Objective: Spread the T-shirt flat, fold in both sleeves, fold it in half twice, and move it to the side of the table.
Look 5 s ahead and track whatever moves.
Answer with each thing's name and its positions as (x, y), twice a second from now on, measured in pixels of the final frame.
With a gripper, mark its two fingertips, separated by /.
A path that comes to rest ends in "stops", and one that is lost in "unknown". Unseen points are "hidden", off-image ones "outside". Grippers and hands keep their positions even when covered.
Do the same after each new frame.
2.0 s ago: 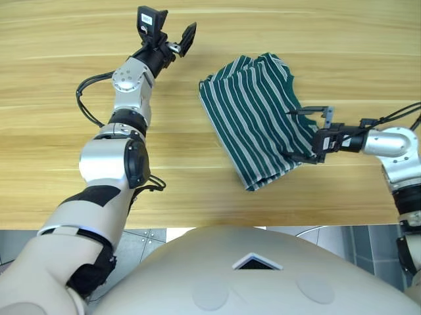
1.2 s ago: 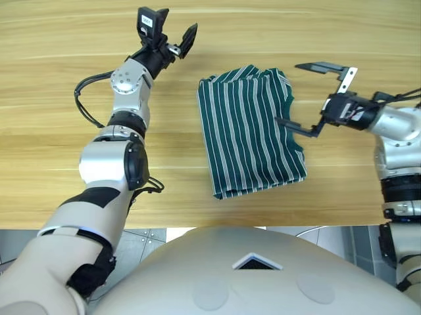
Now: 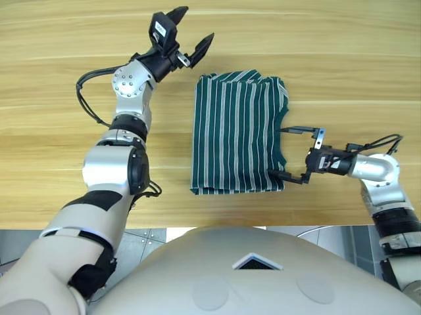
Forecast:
green striped T-shirt: (239, 134) (239, 134) (239, 134) (239, 134) (239, 134) (239, 134) (239, 133) (239, 138) (239, 141) (238, 129) (240, 117)
left gripper: (187, 7)/(214, 33) (188, 27)/(202, 70) (177, 139)/(172, 169) (195, 159)/(189, 185) (200, 169)/(194, 189) (203, 179)/(199, 191) (201, 182)/(200, 185) (201, 181)/(200, 185) (202, 164)/(201, 168) (204, 110)/(204, 115) (205, 83)/(204, 87)
right gripper: (276, 130)/(267, 171) (317, 99)/(293, 152) (297, 143)/(292, 182) (281, 156)/(280, 192) (277, 163)/(276, 190) (274, 170)/(274, 186) (274, 174)/(276, 178) (277, 178)/(279, 183) (283, 166)/(283, 171) (283, 121)/(282, 126) (282, 97)/(280, 102)

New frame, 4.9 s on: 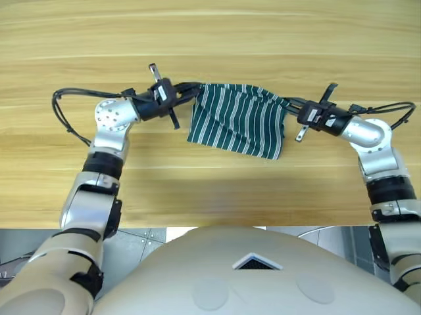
green striped T-shirt: (239, 119) (243, 108) (256, 100) (256, 100) (256, 100) (256, 100) (257, 100) (264, 93) (264, 93) (260, 94) (255, 96)
left gripper: (203, 85)/(203, 89) (210, 79)/(210, 83) (181, 51)/(196, 59) (203, 54)/(212, 60) (226, 58)/(227, 61) (233, 77)/(233, 80) (236, 106)/(235, 109) (225, 107)/(224, 110) (225, 102)/(224, 105) (233, 107)/(233, 109) (221, 109)/(220, 111)
right gripper: (282, 99)/(280, 104) (282, 89)/(280, 94) (311, 63)/(293, 77) (301, 50)/(287, 64) (290, 37)/(280, 52) (266, 62)/(264, 67) (250, 82)/(250, 85) (257, 80)/(257, 82) (259, 79)/(259, 82) (254, 81)/(254, 84) (251, 82)/(251, 85)

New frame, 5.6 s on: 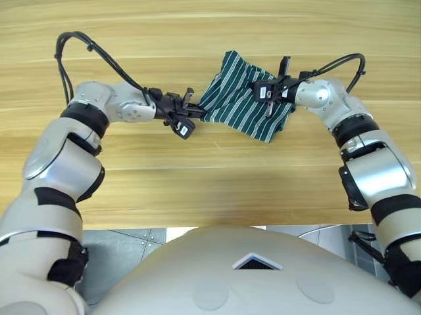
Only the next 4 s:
green striped T-shirt: (249, 98) (251, 98) (253, 99) (282, 91) (325, 95) (349, 100) stops
left gripper: (207, 112)/(206, 114) (211, 96)/(210, 98) (215, 80)/(214, 83) (220, 83)/(220, 85) (220, 87)/(220, 89) (210, 43)/(211, 46) (150, 3)/(154, 4) (126, 23)/(129, 23) (127, 32)/(129, 33)
right gripper: (249, 84)/(249, 87) (242, 82)/(242, 84) (236, 79)/(236, 82) (265, 69)/(264, 71) (311, 71)/(310, 73) (359, 30)/(356, 31) (283, 5)/(280, 7) (279, 25)/(276, 25) (299, 28)/(295, 28)

